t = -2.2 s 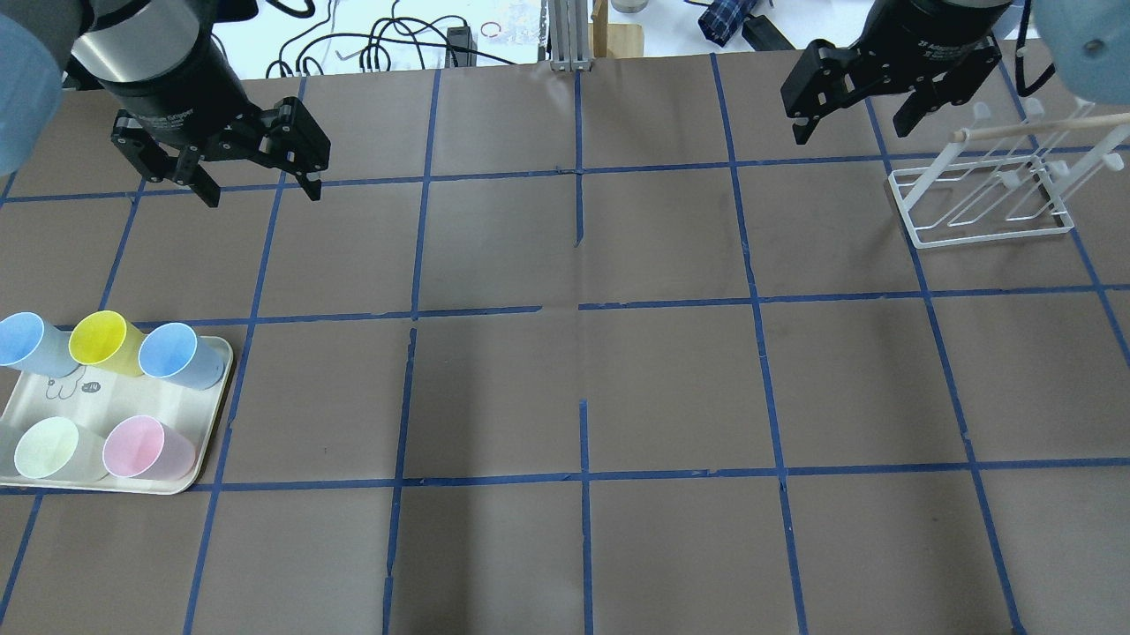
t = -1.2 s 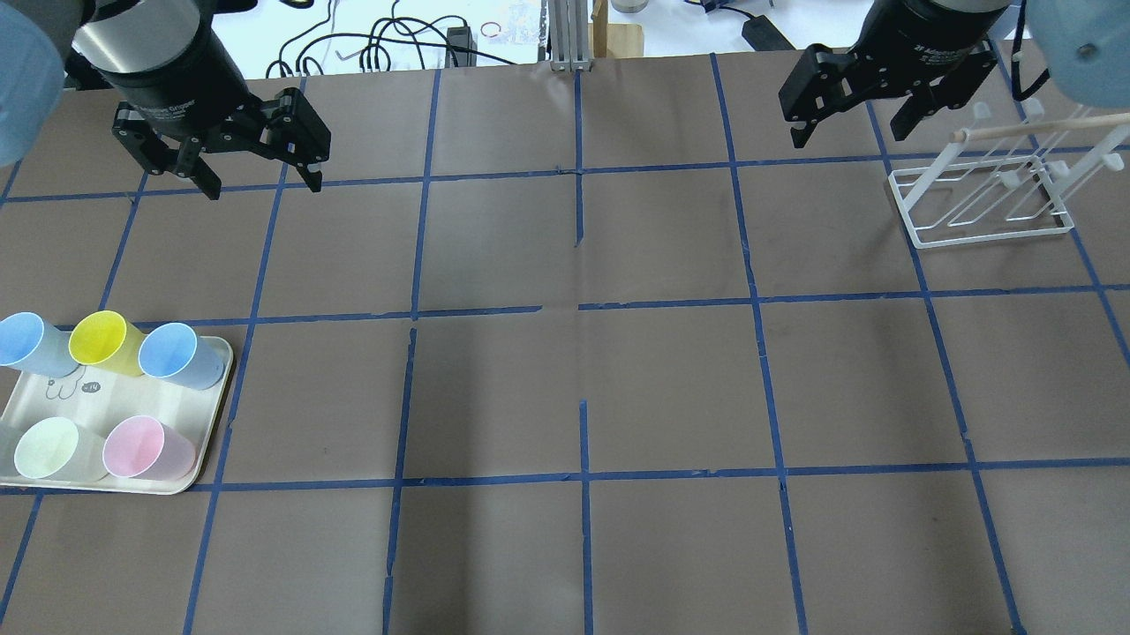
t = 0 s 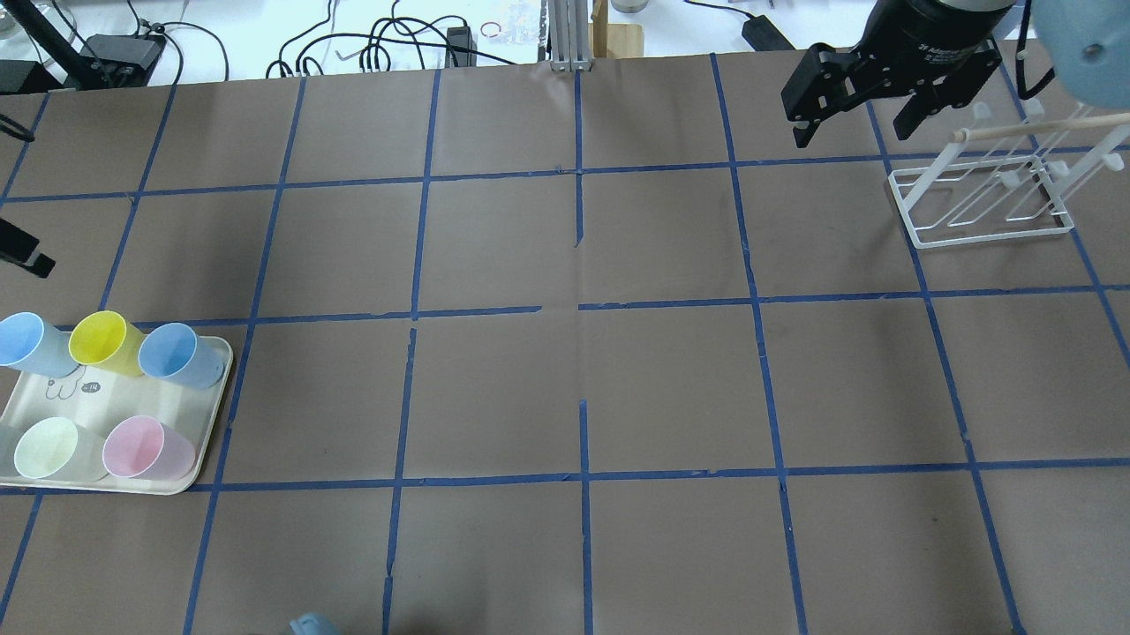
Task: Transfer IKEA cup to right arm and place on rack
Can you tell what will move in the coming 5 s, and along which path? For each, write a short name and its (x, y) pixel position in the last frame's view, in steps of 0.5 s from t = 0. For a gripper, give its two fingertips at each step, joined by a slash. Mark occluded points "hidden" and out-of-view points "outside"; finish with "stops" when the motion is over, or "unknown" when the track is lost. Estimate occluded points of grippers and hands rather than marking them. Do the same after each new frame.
light blue plastic cup: (35, 346) (35, 346) (35, 346) (35, 346) (35, 346) (35, 346) (31, 347) (91, 306) (158, 260) (242, 227) (364, 219)
robot's left gripper: outside/(52, 268) outside outside outside/(12, 339) outside/(20, 343) outside/(20, 345) (3, 340)/(4, 340) outside (30, 248)/(31, 249) (247, 216)/(249, 216) (377, 217)/(379, 217)
robot's right gripper: (803, 139)/(895, 132) (803, 139)/(894, 132) (801, 140)/(892, 134) (801, 140)/(892, 134) (801, 141)/(892, 134) (800, 145)/(891, 139) (797, 163)/(886, 157) (804, 177)/(893, 170) stops

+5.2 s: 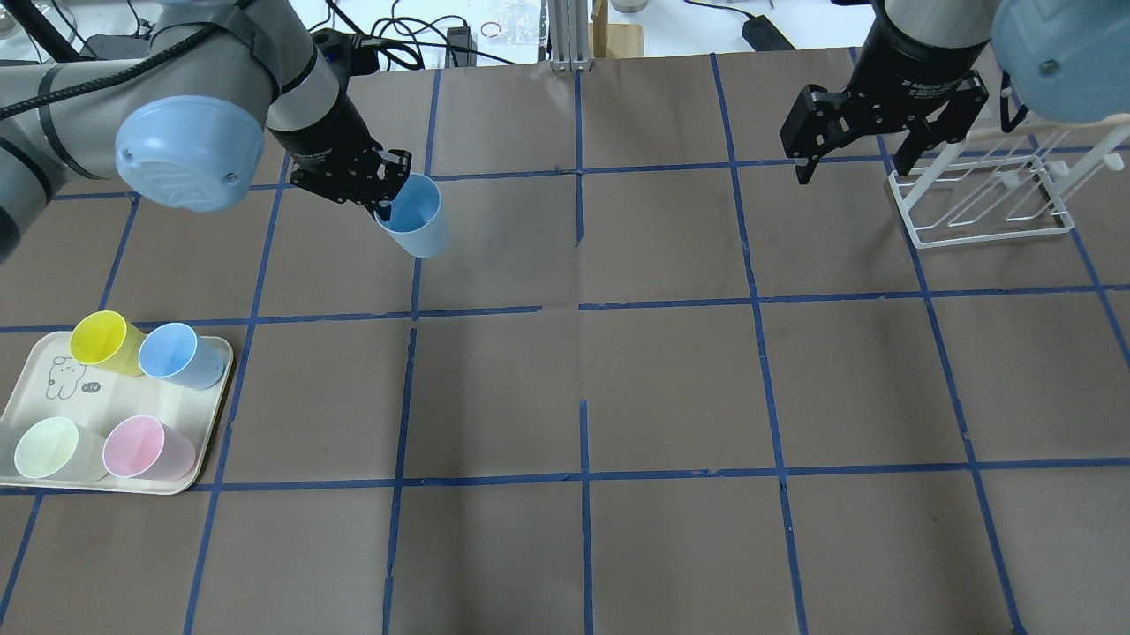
light blue plastic cup: (415, 215) (476, 191) (532, 153) (565, 125) (567, 118) (570, 131) stops
robot's left gripper: (385, 215)/(387, 215) (440, 202)/(442, 201) (502, 178)/(503, 176) (544, 161)/(544, 159) (553, 157)/(552, 154) (558, 171)/(557, 168) stops
robot's right gripper: (805, 176)/(895, 169) (777, 156)/(856, 172) (771, 28)/(803, 112) outside/(771, 71) outside/(744, 83) outside/(714, 99) (681, 45)/(692, 145) (648, 63)/(662, 161) (632, 74)/(649, 171) (610, 84)/(630, 179) (605, 83)/(625, 174)

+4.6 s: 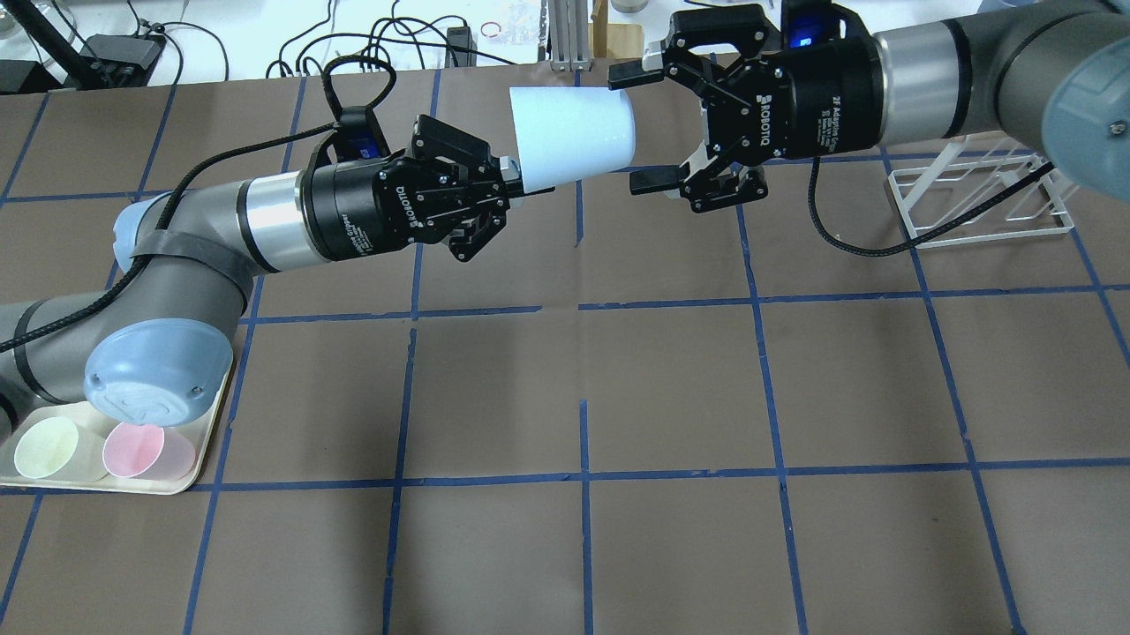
light blue plastic cup: (572, 136) (572, 136) (572, 136) (570, 134) (567, 132) (575, 132) (633, 113) (795, 138) (935, 142) (1031, 129) (1043, 129)
robot's left gripper: (559, 175)/(558, 172) (558, 175)/(558, 172) (559, 175)/(558, 172) (559, 175)/(558, 173) (560, 187)/(555, 160) (551, 208)/(537, 134) (526, 204)/(505, 112) (484, 228)/(489, 150) (402, 252)/(446, 201) (276, 216)/(358, 188) (201, 218)/(299, 212)
robot's right gripper: (608, 84)/(628, 179) (604, 85)/(623, 173) (601, 91)/(619, 169) (599, 98)/(615, 164) (600, 96)/(615, 163) (603, 94)/(618, 161) (657, 71)/(676, 137) (812, 102)/(847, 145) (947, 123)/(1003, 130) (1032, 104)/(1097, 95) (1049, 112)/(1113, 102)

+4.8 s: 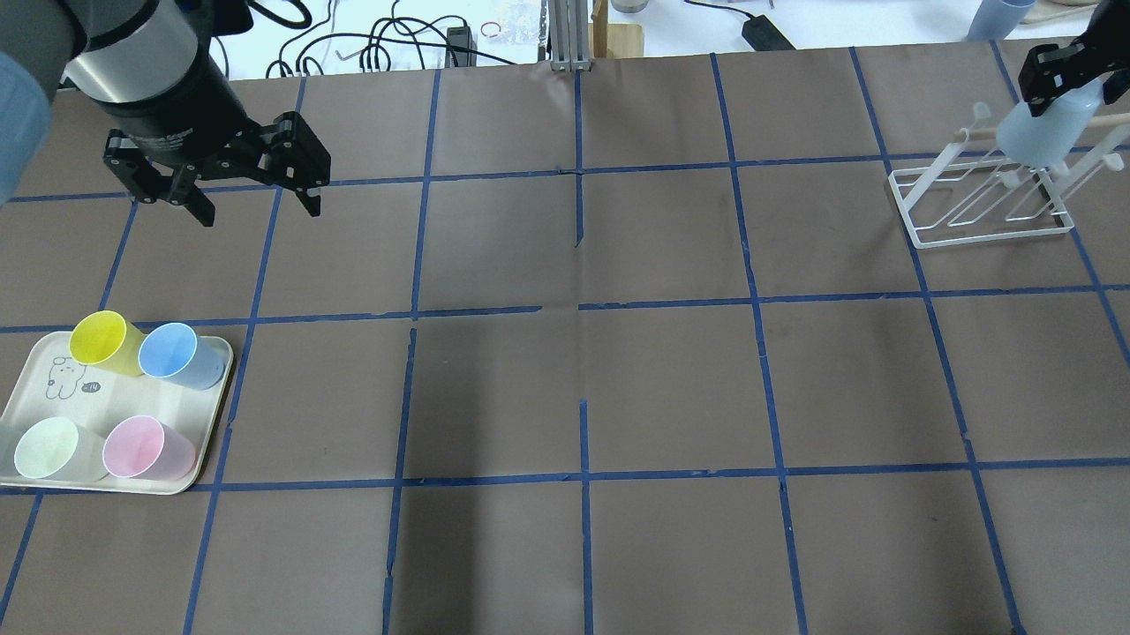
light blue plastic cup: (1047, 123) (1039, 136) (1031, 148) (1023, 158) (1019, 164) (991, 196) stops
robot's left gripper: (221, 217)/(317, 206) (197, 221)/(295, 211) (199, 220)/(295, 210) (196, 211)/(293, 201) (195, 207)/(292, 196) (195, 205)/(292, 194) (195, 205)/(292, 194) (199, 205)/(292, 185) (203, 215)/(295, 192) (207, 216)/(299, 193) (193, 220)/(289, 203)
robot's right gripper: (1041, 104)/(1106, 94) (1047, 120)/(1109, 110) (1029, 128)/(1088, 121) (1020, 140)/(1078, 132) (1014, 145)/(1071, 138) (1006, 139)/(1090, 128) (1022, 128)/(1114, 117) (1008, 157)/(1108, 153) (839, 158)/(935, 162) (772, 163)/(867, 163) (767, 153)/(863, 152)

